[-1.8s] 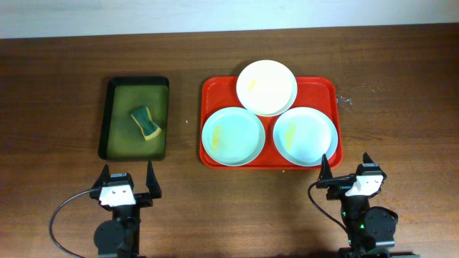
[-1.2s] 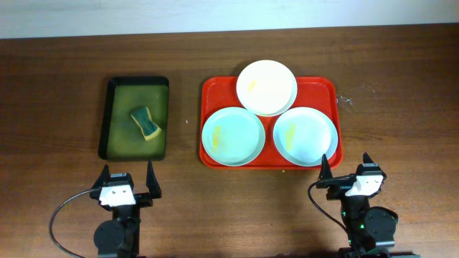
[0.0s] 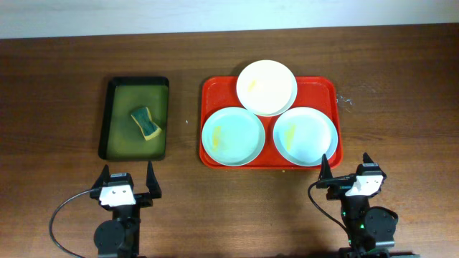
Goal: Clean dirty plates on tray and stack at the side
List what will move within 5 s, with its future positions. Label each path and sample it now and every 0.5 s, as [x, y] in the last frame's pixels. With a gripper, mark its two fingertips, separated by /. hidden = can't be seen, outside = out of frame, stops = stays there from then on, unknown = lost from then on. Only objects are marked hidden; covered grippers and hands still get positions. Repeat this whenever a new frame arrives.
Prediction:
robot's left gripper: [109, 166]/[148, 162] [109, 166]/[148, 162] [109, 166]/[148, 162] [109, 166]/[148, 162] [109, 166]/[148, 162] [157, 159]/[190, 191] [113, 82]/[154, 84] [126, 111]/[156, 97] [142, 120]/[145, 119] [152, 128]/[153, 127] [143, 119]/[143, 119]

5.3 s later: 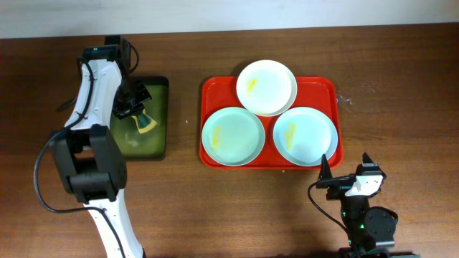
green and yellow sponge: [142, 119] [160, 121] [230, 138] [244, 142] stops
robot's left gripper: [140, 114]/[140, 114] [143, 99]/[143, 99] [244, 137]/[244, 137] [163, 115]/[200, 105] [137, 150]/[175, 139] [139, 151]/[176, 140] [140, 150]/[177, 139] [149, 146]/[186, 135] [154, 143]/[190, 132] [191, 142]/[212, 136] [221, 137]/[240, 133]
robot's right gripper: [323, 154]/[364, 151] [323, 154]/[364, 151] [323, 154]/[364, 151] [323, 154]/[364, 151] [298, 161]/[333, 146] [315, 136]/[363, 130] [252, 127]/[270, 125] [260, 128]/[275, 124] [260, 128]/[273, 124] [263, 134]/[271, 132] [265, 134]/[269, 133]

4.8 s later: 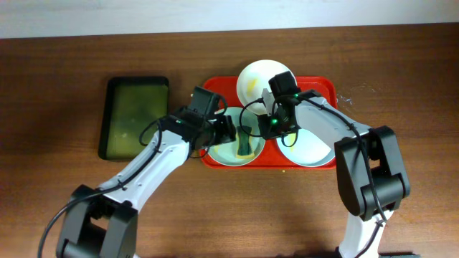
green and yellow sponge: [244, 142] [244, 142] [242, 144] [220, 132] [212, 133] [161, 140] [110, 145] [110, 145] [112, 144] stops
pale green plate: [234, 136] [234, 136] [234, 136] [233, 136] [233, 136] [234, 110] [239, 81] [297, 71] [362, 90] [369, 102] [369, 102]
white plate: [267, 87] [267, 87] [267, 87] [267, 87] [267, 87] [267, 87] [267, 87] [267, 87] [267, 87] [267, 87] [246, 112]
robot's left gripper: [214, 134]/[234, 130] [231, 139]/[249, 135] [241, 142]/[246, 142] [203, 130]/[203, 130] [215, 132]/[215, 132] [160, 116]/[160, 116] [101, 142]/[101, 142] [102, 143]/[102, 143] [106, 139]/[106, 139] stops
robot's right gripper: [265, 134]/[269, 133] [264, 134]/[269, 133] [265, 135]/[269, 134] [264, 136]/[269, 135] [266, 136]/[266, 136] [281, 113]/[282, 113] [251, 64]/[251, 64] [288, 86]/[288, 86] [410, 104]/[411, 105] [306, 60]/[327, 62] [281, 99]/[281, 99]

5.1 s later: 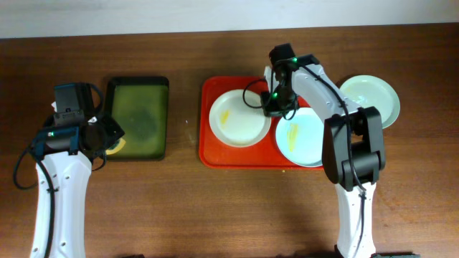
green and yellow sponge: [113, 142] [150, 133] [188, 125] [225, 116] [216, 118] [166, 122] [150, 127] stops
white plate: [240, 118] [240, 119] [239, 121] [238, 122] [241, 112] [258, 73] [278, 66] [307, 75] [352, 94] [369, 102] [369, 102]
robot's left gripper: [106, 137]/[106, 137] [210, 106]/[210, 106] [226, 118]/[226, 118] [222, 104]/[222, 104] [205, 118]/[205, 118] [157, 111]/[157, 111] [140, 122]/[140, 122] [142, 125]/[142, 125] stops
robot's right gripper: [273, 113]/[273, 113] [271, 117]/[271, 117] [268, 118]/[269, 118] [268, 120]/[268, 120] [267, 112]/[267, 112] [284, 56]/[285, 56] [252, 38]/[252, 38] [387, 58]/[388, 58] [409, 91]/[432, 104] [334, 106]/[351, 106] [333, 129]/[346, 129]

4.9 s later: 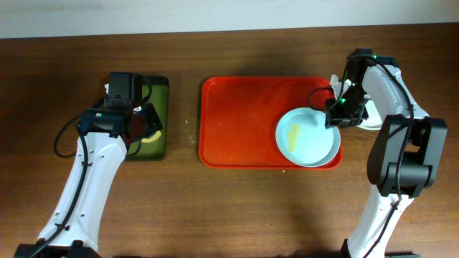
green and yellow sponge: [149, 130] [149, 130] [163, 127] [176, 124] [190, 122] [238, 120] [239, 136] [233, 137] [192, 135] [150, 133] [133, 132]
light blue plate: [308, 137] [308, 137] [300, 136] [293, 136] [286, 135] [254, 135] [245, 135] [242, 131] [251, 113] [260, 95] [277, 86]
robot's left gripper: [145, 125]/[145, 125] [145, 125]/[145, 125] [145, 124]/[145, 124] [145, 123]/[145, 123] [187, 120]/[187, 120] [245, 119]/[245, 119] [217, 132]/[217, 132] [238, 142]/[238, 142] [195, 124]/[195, 124] [130, 133]/[143, 123] [111, 118]/[139, 97]
robot's right gripper: [332, 125]/[345, 124] [338, 137]/[349, 136] [339, 136]/[348, 136] [317, 134]/[325, 134] [316, 133]/[325, 133] [279, 131]/[282, 131] [275, 132]/[277, 132] [272, 134]/[274, 134] [275, 137]/[275, 137] [281, 83]/[281, 83] [247, 65]/[247, 65]

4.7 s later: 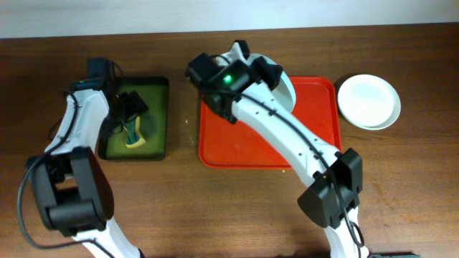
light blue plate: [264, 87] [285, 86] [316, 86] [372, 94] [370, 102] stops
robot's left gripper: [115, 133]/[142, 114] [112, 118]/[140, 97] [112, 118]/[140, 97] [112, 118]/[140, 97] [112, 118]/[140, 97] [112, 118]/[140, 97] [112, 118]/[140, 97] [112, 118]/[140, 97] [112, 118]/[140, 97] [112, 118]/[140, 97] [100, 118]/[131, 98]
robot's right gripper: [269, 68]/[269, 68] [264, 65]/[264, 65] [369, 73]/[369, 73] [397, 83]/[425, 102] [364, 103]/[407, 122] [327, 148]/[372, 158] [309, 163]/[351, 152] [315, 153]/[356, 147] [321, 155]/[363, 151] stops

